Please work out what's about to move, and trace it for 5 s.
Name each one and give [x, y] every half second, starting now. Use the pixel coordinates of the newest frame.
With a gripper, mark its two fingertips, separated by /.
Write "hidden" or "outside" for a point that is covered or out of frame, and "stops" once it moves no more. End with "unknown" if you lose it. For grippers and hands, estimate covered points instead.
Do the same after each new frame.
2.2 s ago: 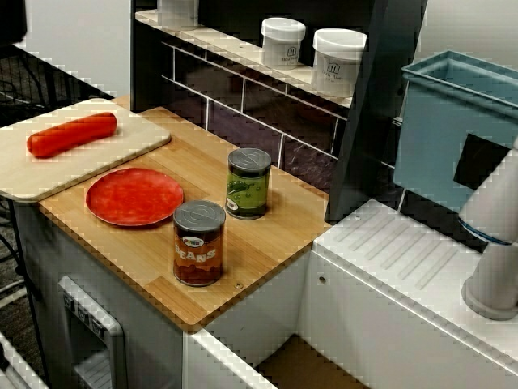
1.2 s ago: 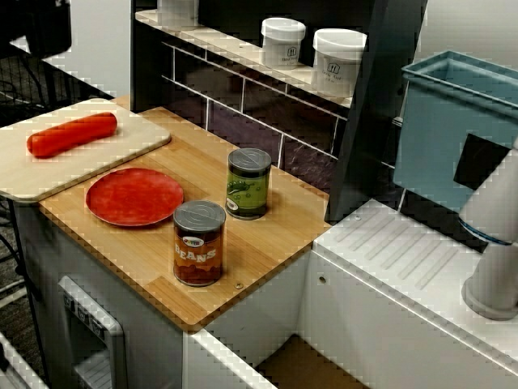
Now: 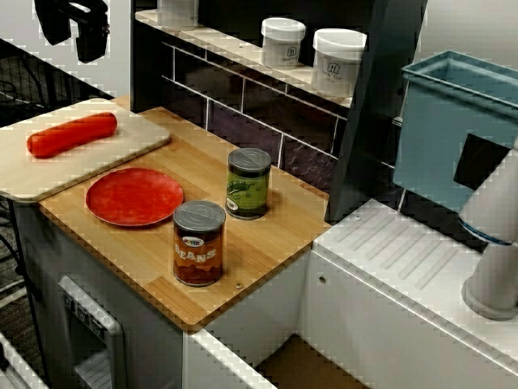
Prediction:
red toy sausage: [72, 135] [72, 135] [72, 135] [72, 135] [72, 135] [72, 135] [72, 135] [72, 135] [70, 134] [67, 131] [64, 127]
black robot gripper: [91, 61]/[57, 42] [91, 63]/[57, 45] [90, 72]/[56, 53] [83, 96]/[51, 78] [74, 122]/[44, 105] [75, 122]/[44, 107] [77, 128]/[46, 113] [78, 138]/[47, 121] [76, 147]/[46, 128] [73, 149]/[49, 133] [70, 144]/[48, 130]

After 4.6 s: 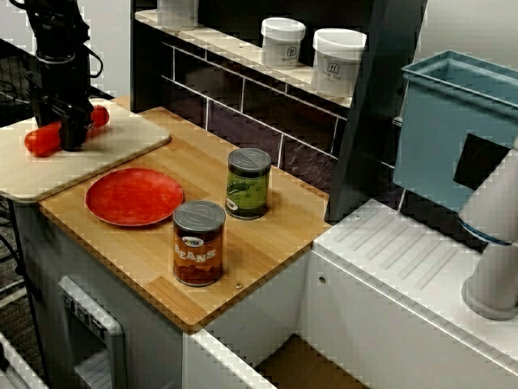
red toy sausage: [66, 130] [67, 123] [83, 102] [105, 124] [113, 143] [121, 158] [126, 168] [135, 180] [138, 184] stops
black robot gripper: [72, 149]/[50, 134] [73, 140]/[51, 126] [88, 122]/[66, 105] [108, 145]/[86, 128] [117, 164]/[95, 147] [124, 180]/[103, 162] [129, 190]/[108, 172] [139, 186]/[114, 167] [136, 185]/[107, 164] [128, 163]/[104, 143] [122, 174]/[115, 151]

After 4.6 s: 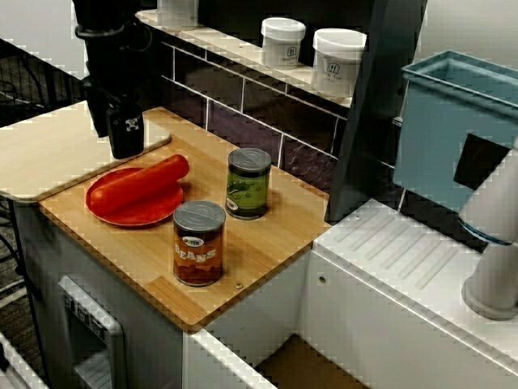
black robot gripper: [127, 156]/[104, 135] [121, 179]/[118, 155] [115, 202]/[133, 174] [114, 222]/[141, 192] [115, 243]/[142, 207] [124, 246]/[144, 207] [133, 249]/[146, 207] [158, 249]/[156, 207] [178, 243]/[160, 205] [177, 253]/[153, 214] [180, 256]/[155, 218]

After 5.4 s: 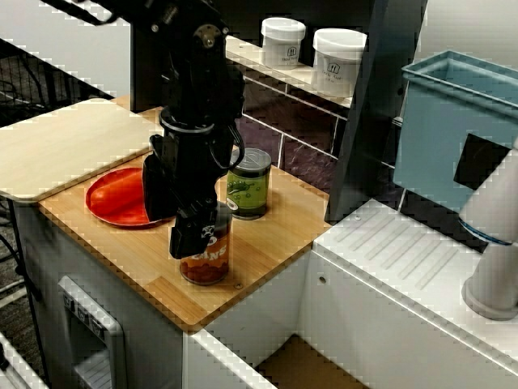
orange beans can: [205, 243] [221, 222] [244, 210] [246, 207] [247, 207] [247, 207] [247, 207] [247, 207] [247, 207] [234, 207] [198, 211]
green can: [248, 184] [248, 184] [248, 184] [248, 184] [248, 184] [248, 184] [248, 183] [246, 181] [238, 177] [222, 172] hidden
black robot gripper: [186, 255]/[159, 218] [213, 240]/[183, 207] [240, 224]/[207, 196] [239, 218]/[207, 191] [237, 192]/[206, 168] [255, 173]/[225, 152] [283, 169]/[255, 150] [295, 184]/[269, 163] [295, 203]/[268, 182] [271, 215]/[246, 191] [233, 221]/[209, 196]

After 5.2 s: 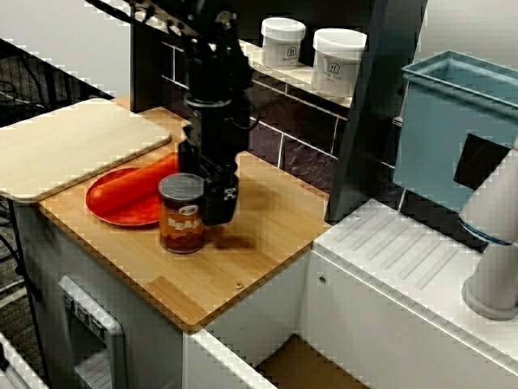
orange beans can: [181, 213] [152, 226] [147, 237] [147, 237] [147, 237] [147, 237] [147, 237] [147, 237] [147, 237] [147, 237] [162, 237]
black robot gripper: [217, 223]/[193, 197] [189, 225]/[165, 198] [189, 224]/[167, 197] [203, 211]/[179, 188] [211, 197]/[185, 178] [195, 180]/[172, 161] [155, 175]/[143, 152] [103, 177]/[111, 153] [64, 203]/[81, 175] [71, 229]/[90, 200] [112, 245]/[126, 214]

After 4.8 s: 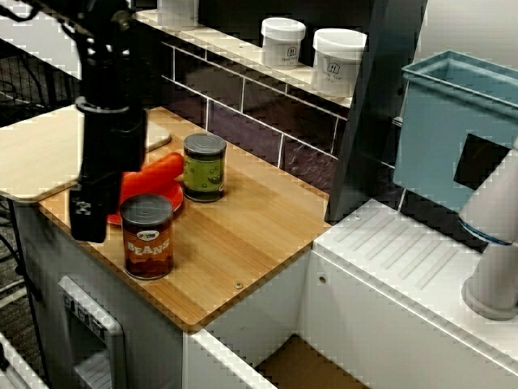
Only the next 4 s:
orange beans can: [147, 237] [185, 238] [229, 241] [290, 352] [350, 383] [374, 387] stops
black robot gripper: [88, 241]/[105, 211] [147, 252]/[157, 219] [199, 262]/[206, 227] [220, 278]/[226, 239] [220, 262]/[226, 225] [195, 228]/[207, 197] [167, 196]/[183, 168] [145, 167]/[165, 141] [145, 154]/[166, 129]

